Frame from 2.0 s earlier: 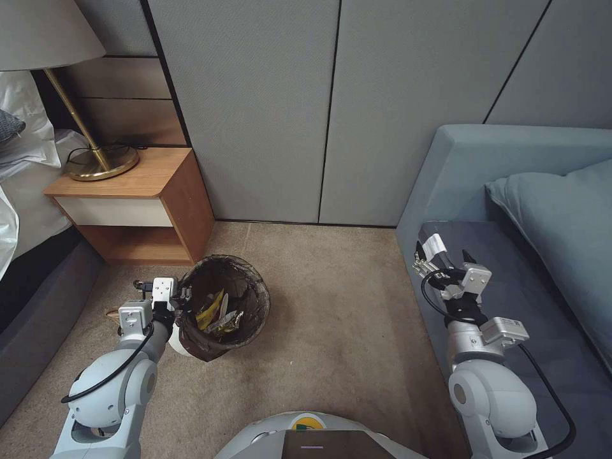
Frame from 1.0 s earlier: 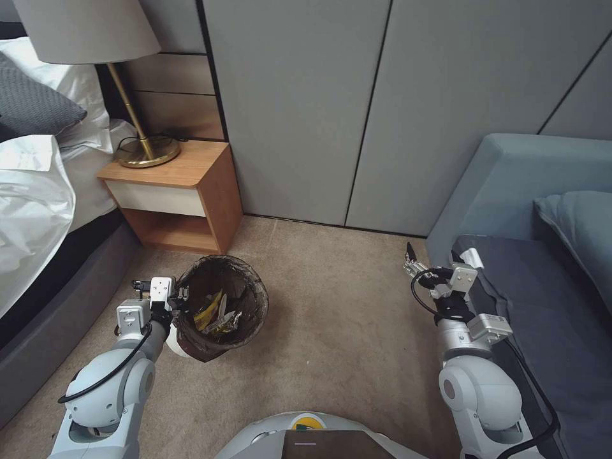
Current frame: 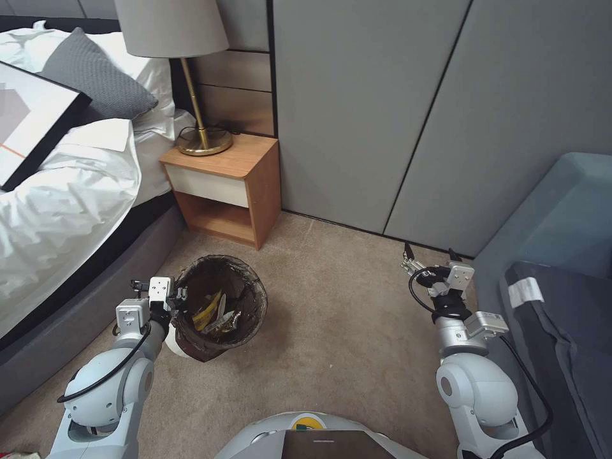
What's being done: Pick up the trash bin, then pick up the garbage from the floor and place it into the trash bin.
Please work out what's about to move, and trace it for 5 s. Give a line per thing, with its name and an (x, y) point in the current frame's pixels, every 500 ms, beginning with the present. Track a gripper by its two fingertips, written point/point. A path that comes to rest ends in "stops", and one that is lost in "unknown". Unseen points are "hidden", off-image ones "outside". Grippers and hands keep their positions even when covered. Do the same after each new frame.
brown paper bag: hidden hidden hidden (297, 260) (314, 261) (318, 261) (318, 261) (319, 264) (319, 268) stops
crumpled white tissue: hidden hidden hidden (269, 292) (284, 291) (287, 291) (287, 291) (287, 295) (287, 300) (287, 303) (287, 305)
crushed red paper cup: (15, 457) (46, 430) hidden hidden hidden hidden hidden (175, 338) (173, 344) (172, 347) (171, 349)
robot's right gripper: (449, 250)/(408, 243) (446, 252)/(405, 245) (444, 253)/(403, 245) (444, 252)/(403, 245) (442, 253)/(401, 247) (445, 256)/(403, 249) (440, 257)/(398, 251) (436, 258)/(395, 253) stops

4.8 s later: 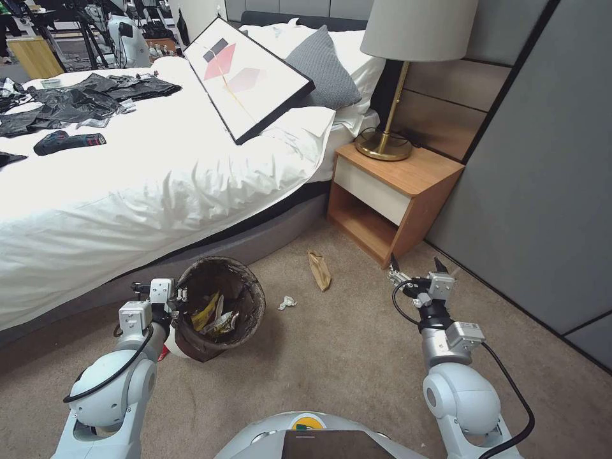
brown paper bag: (319, 271) (320, 274) (320, 274) (320, 274) (320, 274) (320, 274) (320, 274) (321, 274) (322, 271) (320, 263) (302, 245)
robot's right gripper: (434, 259)/(393, 255) (434, 259)/(393, 255) (390, 252)/(356, 254) (342, 242)/(315, 242) (321, 258)/(296, 259) (340, 262)/(315, 264) (340, 262)/(316, 265) (336, 264)/(316, 269) (333, 270)/(325, 271) (324, 261)/(324, 261) (338, 243)/(338, 243)

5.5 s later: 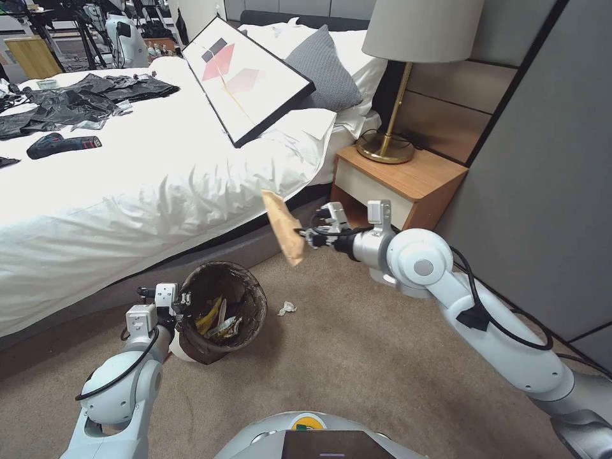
brown paper bag: (284, 227) (258, 245) (232, 263) (217, 278) (221, 288) (224, 297) stops
robot's right gripper: (302, 230)/(302, 230) (247, 253)/(247, 253) (237, 264)/(237, 264) (222, 283)/(222, 283) (228, 292)/(228, 293) (231, 277)/(208, 285) (294, 243)/(264, 248) (383, 240)/(352, 236) (391, 265)/(358, 261) (348, 264)/(319, 262) (328, 284)/(301, 280)

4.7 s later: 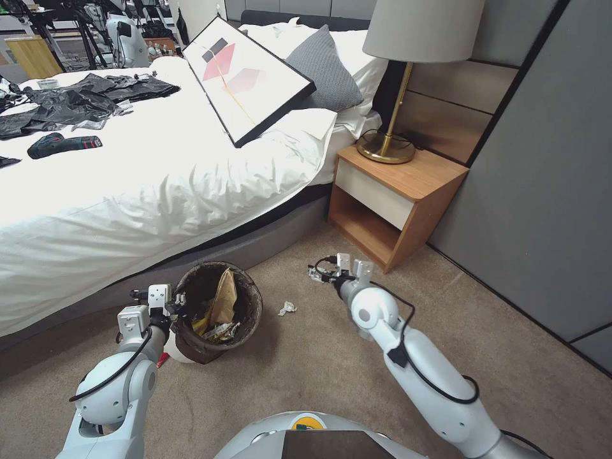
robot's right gripper: (337, 268)/(309, 265) (325, 291)/(299, 286) (315, 300)/(289, 298) (313, 302)/(287, 303) (297, 308)/(271, 313) (303, 301)/(278, 306) (310, 301)/(285, 306) (303, 313)/(279, 320) (293, 312)/(279, 317) (289, 313)/(285, 314) (291, 307)/(291, 308)

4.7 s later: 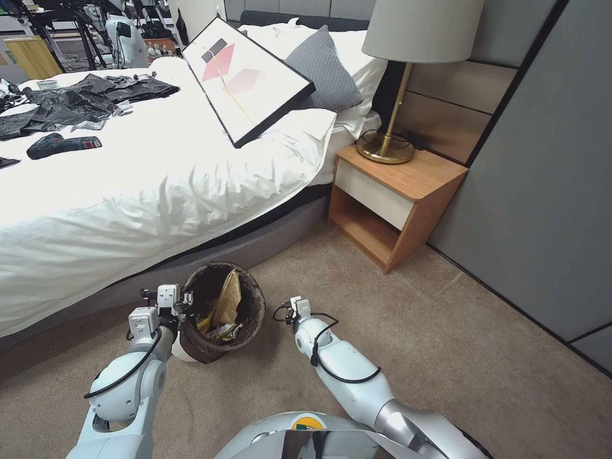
crumpled white tissue: hidden (299, 283) (295, 275) (266, 269) (227, 275) (212, 291) (214, 301) (217, 326) stops
robot's right gripper: (289, 314)/(289, 314) (293, 296)/(293, 296) (303, 267)/(302, 267) (269, 270)/(269, 270) (206, 282)/(206, 283) (202, 298)/(202, 298) (210, 298)/(197, 303) (222, 289)/(190, 301) (288, 253)/(256, 259) (400, 277)/(368, 268) (388, 288)/(359, 276)

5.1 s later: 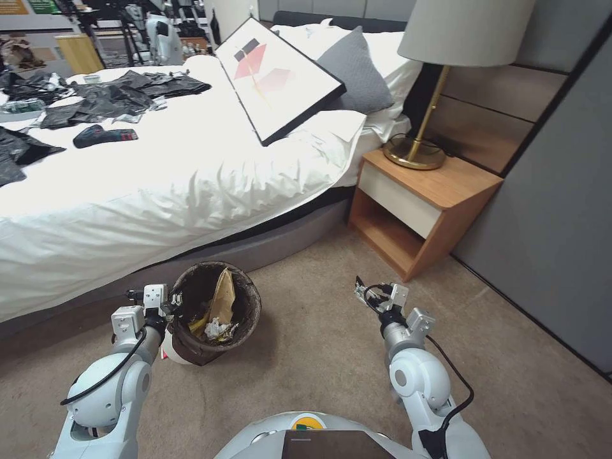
trash bin with dark liner: (212, 313) (218, 310) (217, 307) (217, 305) stops
brown paper bag: (222, 297) (227, 294) (226, 291) (224, 289) stops
crumpled white tissue: (215, 329) (223, 323) (218, 322) (214, 320) stops
crushed red paper cup: (176, 345) hidden hidden hidden (304, 288) (318, 289) stops
robot's left gripper: (179, 284)/(181, 284) (179, 284)/(182, 284) (180, 285)/(183, 285) (180, 281)/(183, 281) (181, 270)/(184, 270) (177, 269)/(180, 269) stops
robot's right gripper: (387, 289)/(357, 277) (378, 290)/(349, 279) (374, 292)/(344, 282) (374, 294)/(344, 284) (372, 295)/(343, 285) (364, 291)/(335, 282) (351, 294)/(323, 285) (348, 298)/(320, 288) (336, 287)/(310, 279) (329, 282)/(305, 274) (327, 284)/(303, 277)

